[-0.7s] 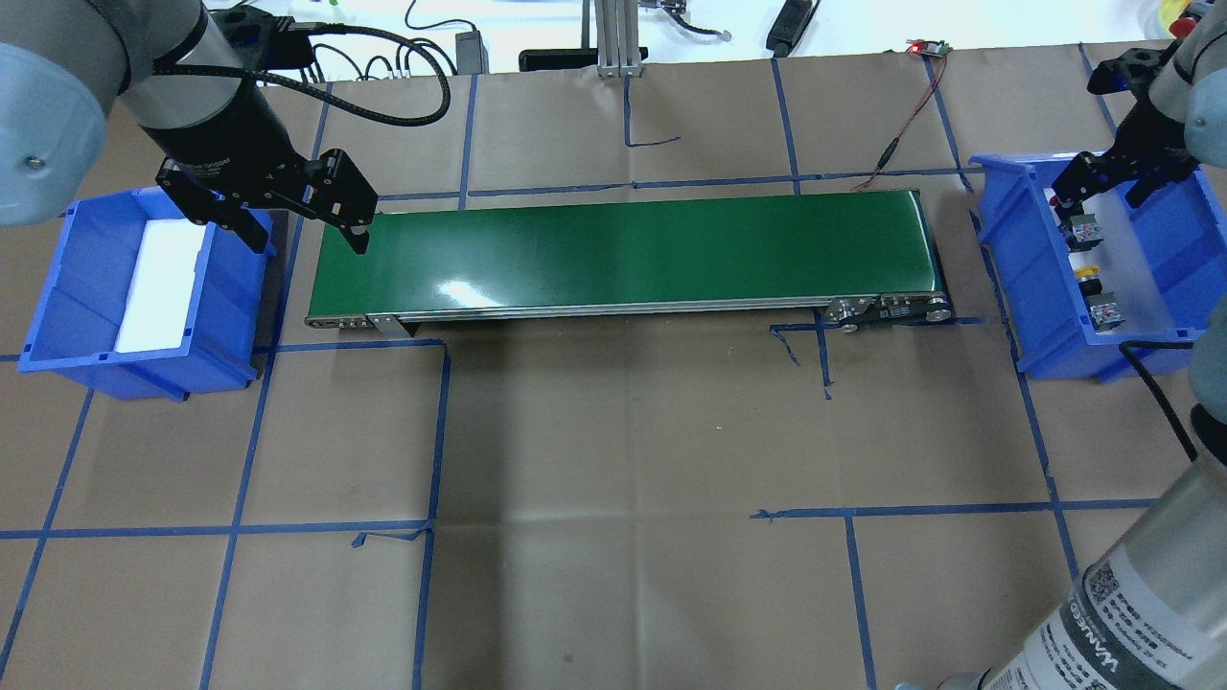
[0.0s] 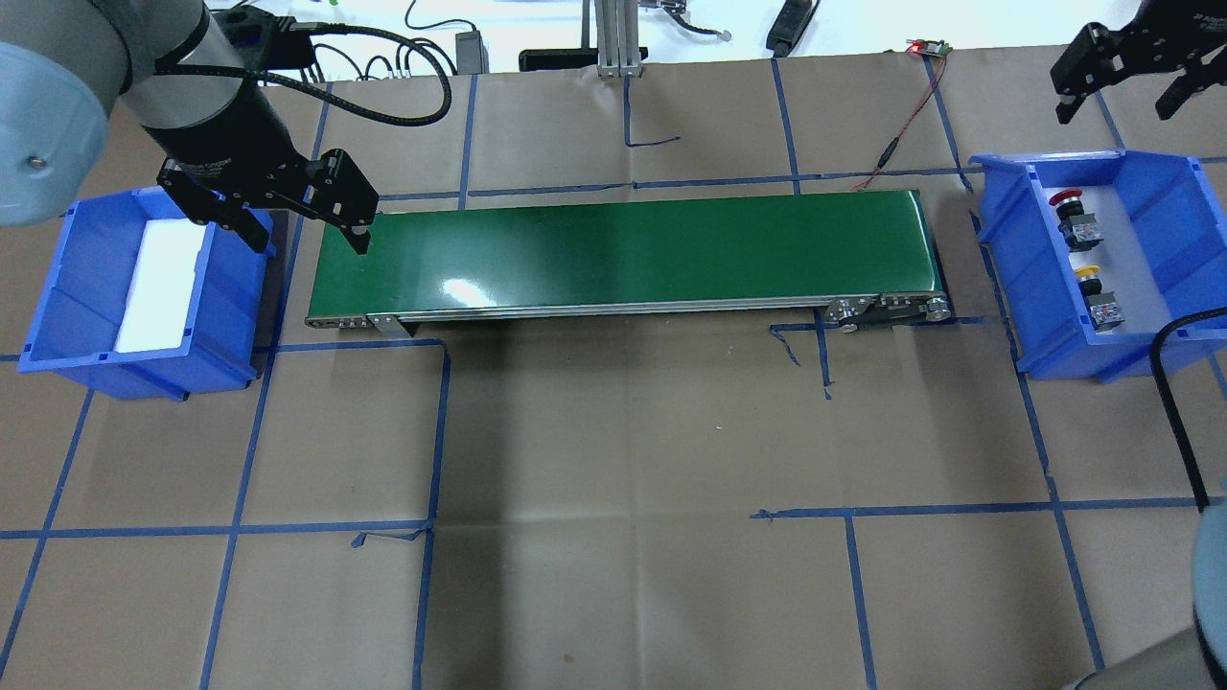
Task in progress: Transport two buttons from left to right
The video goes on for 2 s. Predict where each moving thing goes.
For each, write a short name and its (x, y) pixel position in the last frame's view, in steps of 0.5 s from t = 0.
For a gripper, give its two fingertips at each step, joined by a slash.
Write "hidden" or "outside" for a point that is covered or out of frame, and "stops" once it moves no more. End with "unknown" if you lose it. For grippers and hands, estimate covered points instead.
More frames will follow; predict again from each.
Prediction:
robot's right gripper: (1064, 118)/(1156, 114) (926, 142)/(1033, 144) (854, 221)/(959, 222) (849, 229)/(954, 229) (848, 229)/(953, 230)

